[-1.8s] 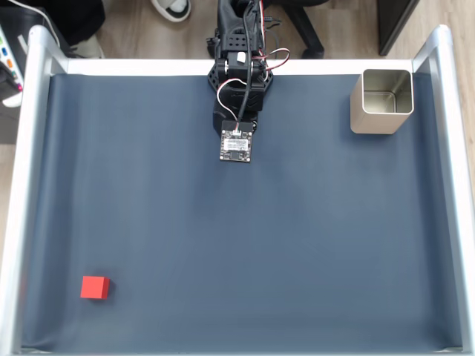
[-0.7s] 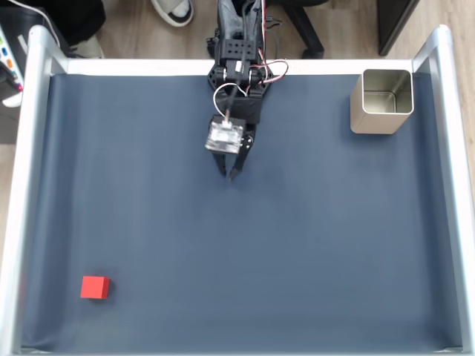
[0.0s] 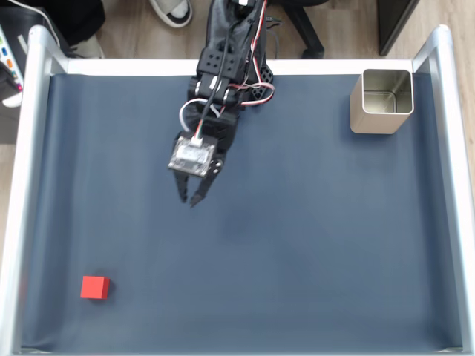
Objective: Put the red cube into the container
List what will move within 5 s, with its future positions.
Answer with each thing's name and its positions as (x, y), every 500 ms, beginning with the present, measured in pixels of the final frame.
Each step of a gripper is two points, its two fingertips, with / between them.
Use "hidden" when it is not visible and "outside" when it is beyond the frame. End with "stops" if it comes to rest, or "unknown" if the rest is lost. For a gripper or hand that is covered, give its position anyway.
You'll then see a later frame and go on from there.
red cube: (95, 288) (95, 288) (95, 288) (95, 288) (95, 288) (95, 288) (92, 287) (89, 284) (101, 288) (183, 288) (300, 237)
gripper: (191, 202)/(191, 202) (131, 224)/(131, 224) (92, 249)/(116, 261) (78, 259)/(112, 282) (70, 270)/(103, 295) (75, 281)/(107, 306) (76, 286)/(100, 305) (75, 287)/(87, 296) (81, 287)/(92, 296) (162, 310)/(178, 315) (289, 254)/(305, 250)

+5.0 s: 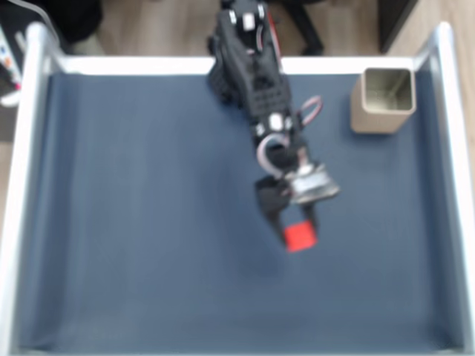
red cube: (300, 237) (364, 163) (381, 111) (386, 81) (390, 83) (391, 88) (389, 91) (381, 98) (379, 101) stops
gripper: (289, 254)/(305, 250) (361, 181)/(373, 170) (382, 125)/(389, 112) (387, 88)/(391, 74) (398, 89)/(403, 75) (397, 99)/(402, 85) (397, 99)/(401, 85) (395, 100)/(402, 79) (399, 97)/(403, 86) (378, 157)/(378, 157) (299, 198)/(299, 198)

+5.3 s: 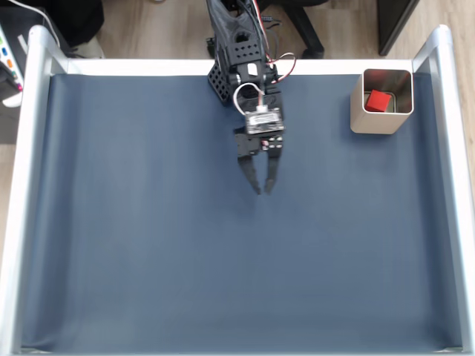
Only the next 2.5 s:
gripper: (263, 197)/(263, 197) (235, 181)/(235, 181) (234, 157)/(234, 157) (233, 148)/(233, 148) stops

